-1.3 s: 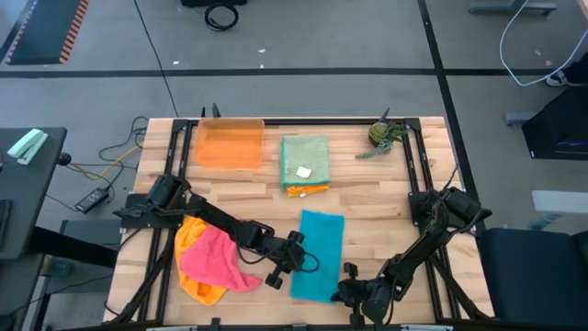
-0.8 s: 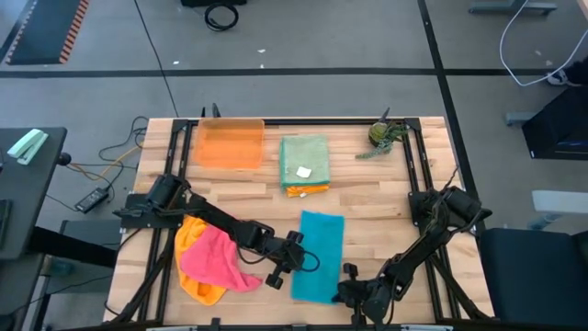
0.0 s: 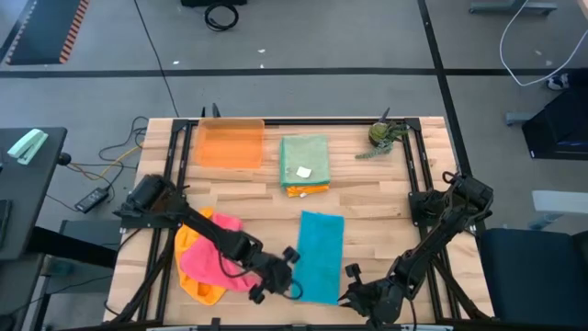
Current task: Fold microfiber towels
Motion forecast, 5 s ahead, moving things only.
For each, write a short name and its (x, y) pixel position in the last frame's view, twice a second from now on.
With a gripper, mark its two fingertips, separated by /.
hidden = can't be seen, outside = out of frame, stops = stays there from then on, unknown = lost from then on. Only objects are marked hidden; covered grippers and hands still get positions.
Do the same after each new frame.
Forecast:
robot's left gripper: (294, 282)/(289, 287) (297, 294)/(289, 301) (300, 291)/(292, 298) (299, 284)/(292, 293) (298, 282)/(297, 284) (298, 290)/(298, 291) (307, 268)/(307, 268) (311, 238)/(311, 239) (304, 237)/(304, 240) (300, 228)/(300, 236) (309, 234)/(309, 239)
robot's right gripper: (340, 305)/(339, 301) (340, 305)/(335, 294) (337, 306)/(333, 294) (336, 308)/(331, 297) (334, 301)/(332, 295) (337, 299)/(336, 298) (339, 264)/(339, 263) (338, 241)/(338, 240) (334, 235)/(337, 227) (335, 249)/(336, 246) (332, 263)/(332, 263)

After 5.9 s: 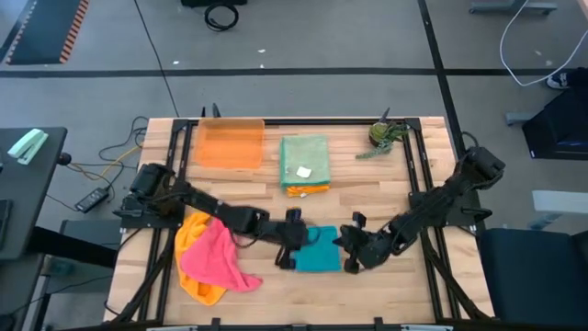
robot's left gripper: (311, 242)/(311, 242) (308, 260)/(308, 261) (307, 265)/(307, 266) (308, 264)/(307, 265) (303, 238)/(303, 238) (298, 233)/(299, 234) (295, 220)/(297, 227) (280, 225)/(287, 233) (283, 223)/(291, 231) (295, 229)/(303, 237) (295, 233)/(302, 242)
robot's right gripper: (333, 243)/(333, 242) (331, 231)/(331, 231) (330, 228)/(330, 228) (330, 227)/(330, 227) (337, 251)/(337, 251) (337, 257)/(337, 257) (332, 251)/(332, 250) (341, 233)/(345, 226) (336, 231)/(344, 224) (329, 235)/(337, 228) (326, 234)/(332, 228)

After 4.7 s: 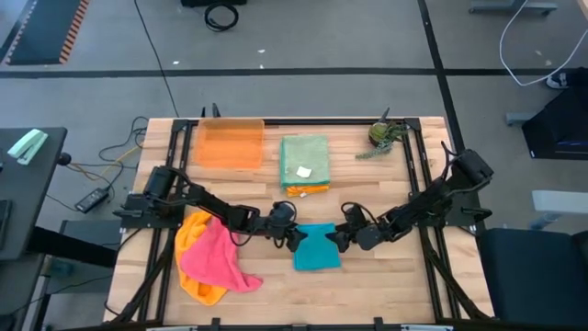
blue microfiber towel: (316, 246) (314, 250) (317, 250) (311, 222) (311, 186) (310, 178) (309, 171) (308, 164) stops
robot's left gripper: (296, 230)/(304, 239) (295, 236)/(300, 242) (298, 237)/(298, 238) (302, 213)/(302, 213) (306, 181)/(306, 182) (297, 153)/(297, 153) (292, 143)/(294, 146) (295, 146)/(300, 156) (295, 167)/(297, 173) (296, 164)/(298, 169) (294, 152)/(296, 155)
robot's right gripper: (326, 235)/(334, 228) (327, 233)/(331, 230) (328, 229)/(328, 228) (324, 208)/(324, 207) (320, 177)/(320, 177) (320, 152)/(320, 152) (320, 151)/(320, 151) (320, 144)/(326, 142) (322, 147)/(323, 147) (323, 143)/(323, 143) (322, 141)/(322, 141)

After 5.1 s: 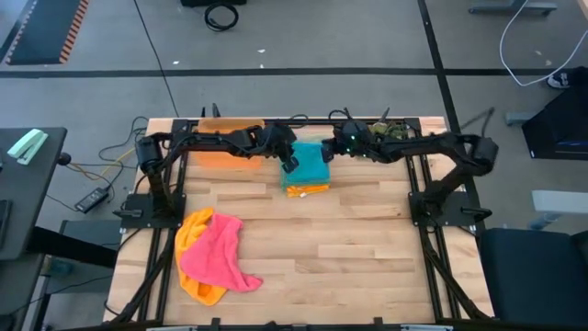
pink microfiber towel: (216, 257) (216, 257) (216, 257) (216, 257) (216, 257) (217, 256) (225, 256) (316, 193) (314, 263) (310, 264) (307, 264)
robot's left gripper: (293, 148)/(295, 152) (293, 148)/(295, 151) (294, 140)/(296, 142) (261, 206)/(262, 214) (239, 217)/(242, 228) (234, 218)/(237, 228) (251, 220)/(251, 220) (303, 207)/(303, 207) (297, 247)/(297, 248) (280, 258)/(279, 266) (287, 259)/(285, 271)
robot's right gripper: (321, 142)/(322, 142) (326, 174)/(326, 174) (323, 173)/(324, 173) (326, 215)/(326, 214) (324, 228)/(324, 227) (324, 228)/(324, 228) (326, 229)/(327, 229) (356, 228)/(356, 227) (355, 240)/(355, 240) (328, 243)/(332, 235) (326, 242)/(331, 230)

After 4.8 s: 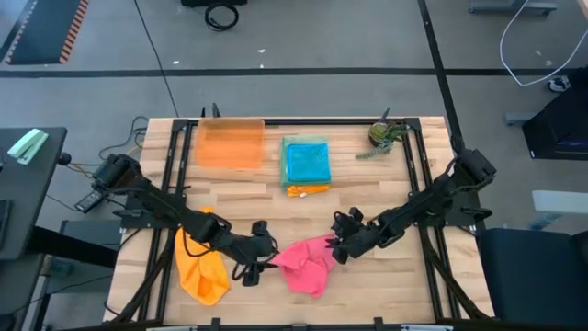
robot's left gripper: (278, 254)/(276, 267) (303, 259)/(304, 270) (303, 259)/(305, 269) (304, 263)/(304, 268) (301, 262)/(301, 262) (293, 264)/(294, 269) (292, 268)/(292, 277) (294, 266)/(294, 280) (293, 268)/(295, 278) (296, 272)/(296, 276) (297, 273)/(297, 274)
robot's right gripper: (326, 240)/(332, 229) (326, 242)/(331, 230) (327, 242)/(332, 231) (329, 237)/(330, 235) (333, 235)/(333, 235) (334, 230)/(335, 230) (336, 234)/(336, 233) stops

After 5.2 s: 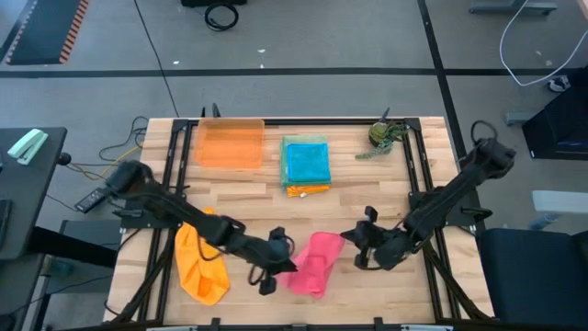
pink microfiber towel: (311, 264) (321, 254) (331, 245) (331, 263) (321, 265) (314, 259) stops
robot's left gripper: (298, 271)/(297, 271) (283, 252)/(283, 252) (280, 245)/(280, 245) (274, 270)/(274, 270) (274, 254)/(273, 256) (272, 224)/(271, 226) (271, 260)/(271, 261) (273, 272)/(273, 273) (274, 275)/(273, 278) (278, 265)/(276, 273) (271, 284)/(267, 291)
robot's right gripper: (340, 234)/(341, 234) (366, 223)/(366, 223) (379, 218)/(379, 218) (389, 252)/(389, 252) (358, 226)/(358, 226) (348, 212)/(348, 212) (350, 245)/(350, 245) (353, 251)/(353, 251) (353, 254)/(353, 254) stops

